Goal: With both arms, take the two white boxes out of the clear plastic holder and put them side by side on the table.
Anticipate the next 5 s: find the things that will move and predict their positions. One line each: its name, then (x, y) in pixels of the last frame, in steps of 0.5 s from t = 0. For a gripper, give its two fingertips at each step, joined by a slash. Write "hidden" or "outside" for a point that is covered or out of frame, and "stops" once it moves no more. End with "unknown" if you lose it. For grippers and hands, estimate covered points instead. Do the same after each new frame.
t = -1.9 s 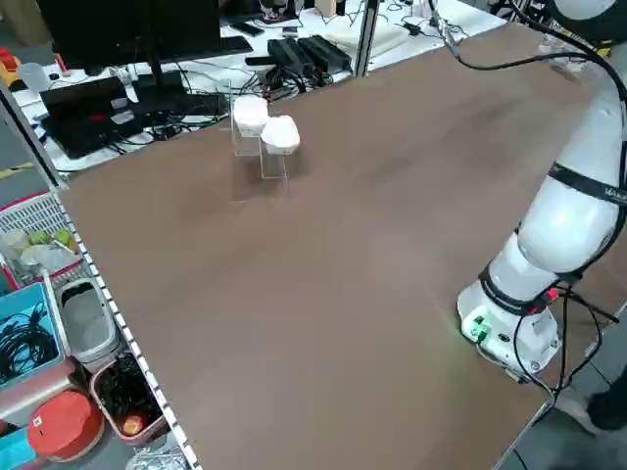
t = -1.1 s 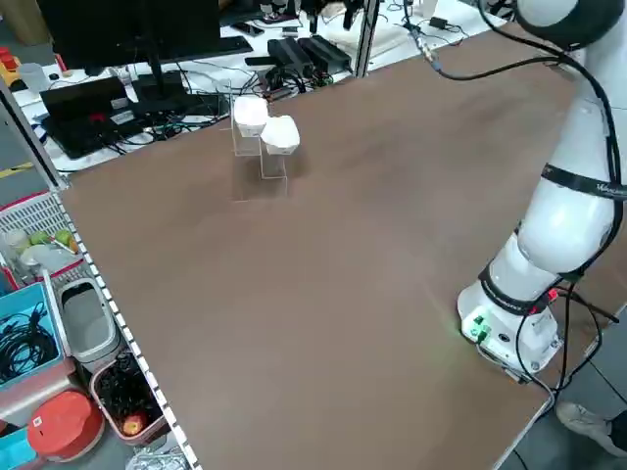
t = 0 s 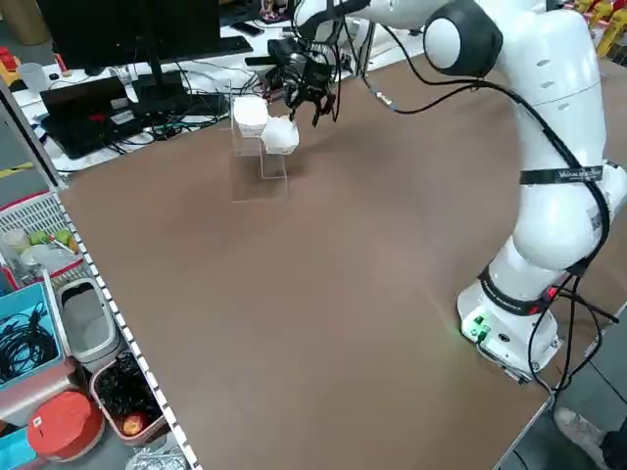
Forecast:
white box: (280, 135) (282, 128) (285, 122) (311, 111) (377, 103) (449, 109) (479, 114) (479, 119) stops
left gripper: (291, 119)/(315, 125) (291, 116)/(310, 123) (291, 112)/(305, 122) (317, 103)/(326, 113) (385, 95)/(391, 104) (457, 99)/(462, 108) (472, 92)/(472, 101) (450, 76)/(443, 86) (427, 61)/(413, 70) (346, 77)/(355, 86) (286, 93)/(308, 101)

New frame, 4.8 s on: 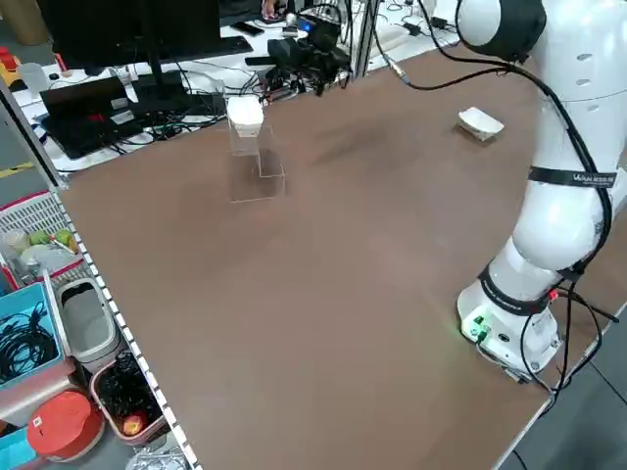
white box: (480, 123) (480, 123) (480, 123) (480, 122) (479, 122) (478, 113) (475, 92) hidden hidden hidden hidden
white box: (245, 115) (245, 115) (259, 110) (293, 100) (327, 90) (372, 85) (431, 87) (456, 99) (480, 112) (479, 116) (479, 121)
left gripper: (298, 86)/(319, 95) (268, 103)/(290, 111) (264, 108)/(284, 116) (298, 97)/(313, 105) (333, 85)/(342, 94) (379, 79)/(383, 87) (443, 80)/(441, 88) (464, 91)/(463, 99) (486, 102)/(486, 110) (456, 79)/(450, 88) (426, 57)/(413, 66)
right gripper: outside outside (481, 105)/(496, 109) (482, 111)/(493, 112) (482, 117)/(490, 115) (481, 113)/(488, 109) (480, 93)/(487, 89) outside outside outside outside

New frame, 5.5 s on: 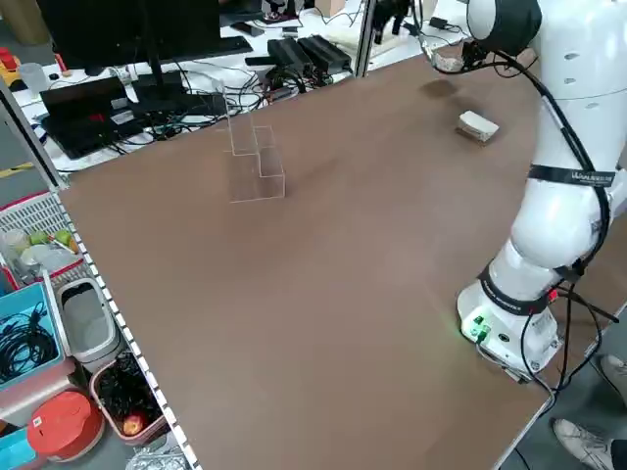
left gripper: (396, 34)/(377, 44) (378, 34)/(375, 38) (359, 34)/(374, 32) (344, 33)/(372, 27) (340, 30)/(368, 22) (336, 26)/(364, 18) (332, 22)/(361, 15) stops
right gripper: (459, 68)/(466, 69) (458, 69)/(465, 70) (457, 71)/(464, 71) (456, 72)/(464, 72) (457, 69)/(469, 71) (458, 67)/(475, 70) (460, 68)/(480, 72) (465, 88)/(480, 87) (469, 107)/(479, 102) (473, 113)/(483, 109) (477, 119)/(486, 117)

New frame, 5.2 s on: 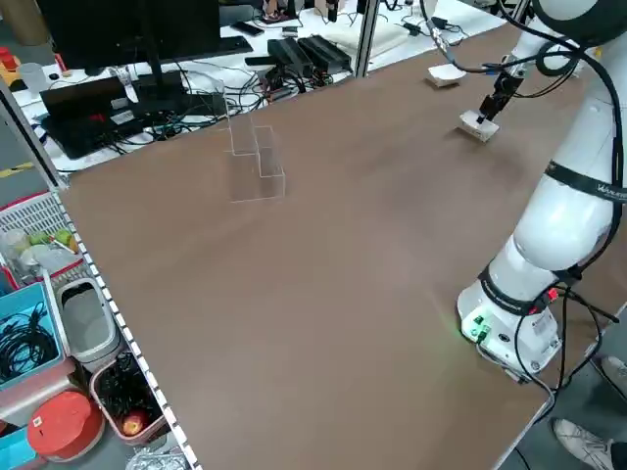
white box: (478, 125) (480, 106) (482, 88) (483, 70) (484, 60) (485, 50) (482, 54) (477, 61) (473, 68) stops
right gripper: (478, 121)/(488, 119) (483, 102)/(492, 101) (489, 83)/(497, 82) (493, 66)/(501, 65) (493, 58)/(500, 57) (493, 51)/(500, 49) (490, 54)/(497, 52) (486, 60)/(493, 58) (482, 67)/(489, 65) (478, 61)/(486, 65) (480, 44)/(492, 53)

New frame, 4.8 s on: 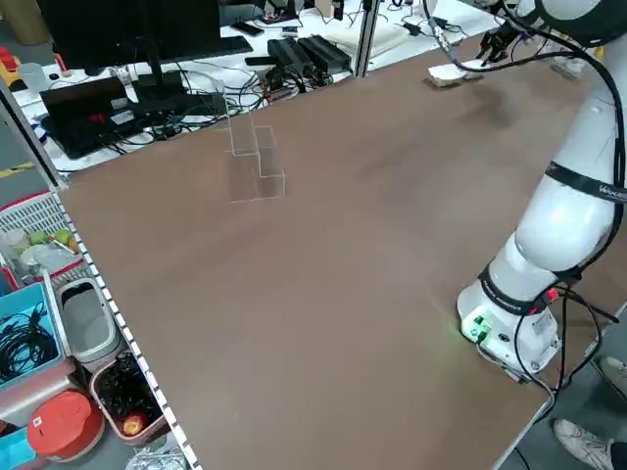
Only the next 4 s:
right gripper: (476, 58)/(484, 65) (487, 23)/(504, 36) (489, 22)/(506, 33) (491, 21)/(509, 29) (493, 20)/(511, 26) (491, 15)/(511, 23) stops

